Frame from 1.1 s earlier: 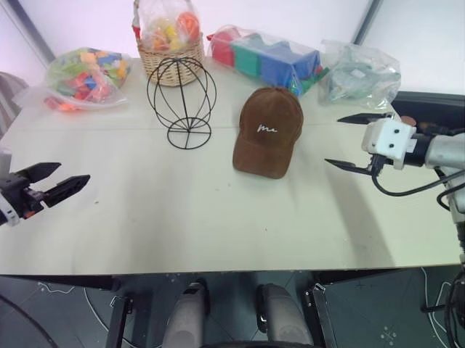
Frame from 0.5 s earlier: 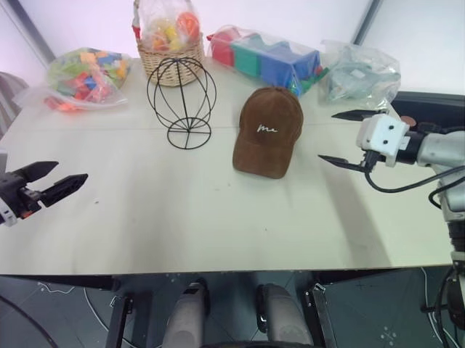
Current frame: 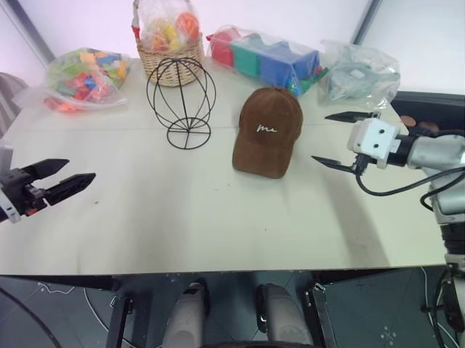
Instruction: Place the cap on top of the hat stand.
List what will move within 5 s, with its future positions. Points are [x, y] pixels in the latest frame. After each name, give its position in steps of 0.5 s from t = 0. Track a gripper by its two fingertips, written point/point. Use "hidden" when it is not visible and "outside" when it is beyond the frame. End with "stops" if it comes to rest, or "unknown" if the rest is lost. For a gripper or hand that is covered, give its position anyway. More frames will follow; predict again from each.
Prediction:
brown baseball cap: [267, 133] [267, 133] [267, 133] [267, 133] [268, 122] [268, 70] [245, 27] [204, 56] [170, 87] [171, 94] [172, 100]
left gripper: [70, 160]/[96, 174] [92, 157]/[116, 171] [97, 162]/[121, 177] [97, 163]/[121, 179] [90, 158]/[116, 174] [70, 138]/[98, 154] [50, 133]/[80, 148] [40, 137]/[70, 150] [32, 139]/[63, 152] [35, 141]/[66, 153] [38, 142]/[69, 154]
right gripper: [324, 117]/[311, 156] [288, 152]/[278, 187] [264, 159]/[259, 187] [260, 156]/[258, 175] [260, 143]/[259, 155] [267, 89]/[266, 101] [243, 47]/[242, 59] [201, 78]/[201, 89] [169, 112]/[169, 122] [173, 121]/[175, 137] [178, 130]/[180, 153]

